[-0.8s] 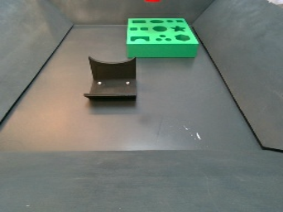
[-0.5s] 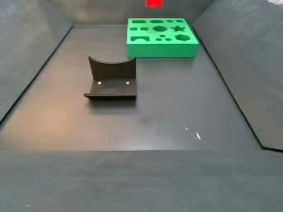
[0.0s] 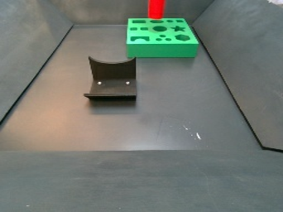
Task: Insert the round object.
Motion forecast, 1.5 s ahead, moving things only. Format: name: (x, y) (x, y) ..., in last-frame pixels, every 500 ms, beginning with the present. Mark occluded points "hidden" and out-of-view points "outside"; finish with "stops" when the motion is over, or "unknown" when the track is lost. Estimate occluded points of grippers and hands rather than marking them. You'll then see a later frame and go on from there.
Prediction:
red cylinder: (156, 9) (161, 13) (162, 15) (161, 16)

